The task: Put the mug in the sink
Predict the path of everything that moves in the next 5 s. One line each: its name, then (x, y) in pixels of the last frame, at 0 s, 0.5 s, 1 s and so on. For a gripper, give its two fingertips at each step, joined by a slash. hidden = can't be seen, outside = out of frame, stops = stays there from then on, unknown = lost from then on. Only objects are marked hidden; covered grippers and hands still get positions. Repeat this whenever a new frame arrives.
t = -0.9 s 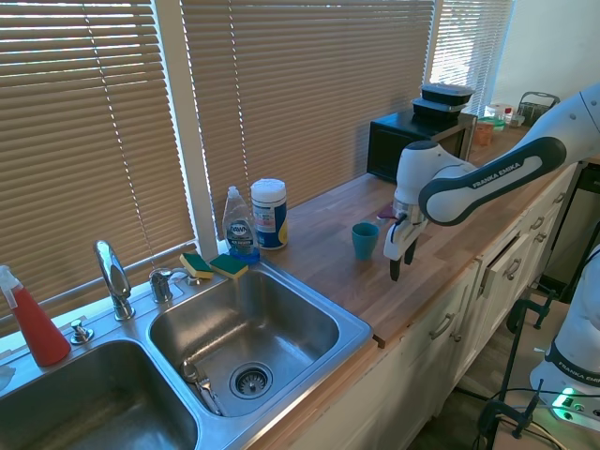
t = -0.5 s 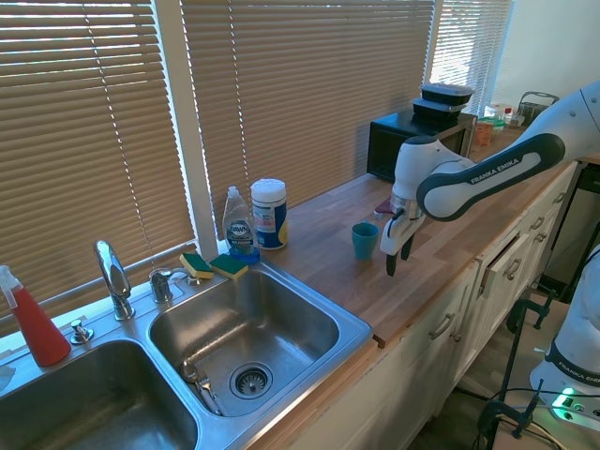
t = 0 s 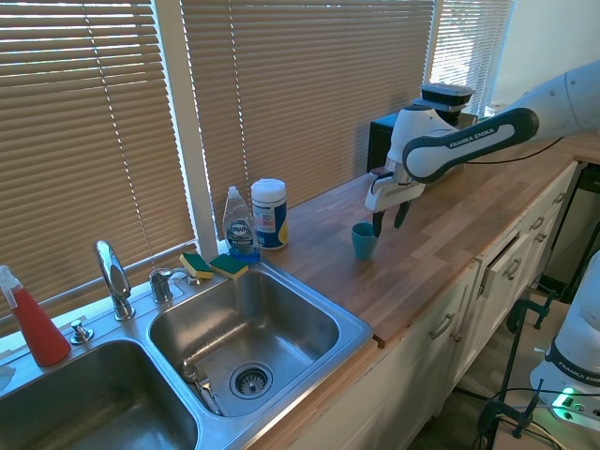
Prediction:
teal mug: (365, 241) (365, 241) (365, 241) (365, 241) (364, 241) (362, 242) (346, 241) (302, 262) (246, 309) (226, 338) (227, 352)
gripper: (396, 226)/(377, 234) (385, 225)/(362, 229) (389, 233)/(366, 238) (387, 238)/(367, 242) (381, 241)/(370, 243) (374, 240)/(372, 241) (360, 233)/(360, 233) (312, 252)/(312, 252) (256, 296)/(256, 297) (237, 329)/(237, 330) (238, 343)/(238, 344)

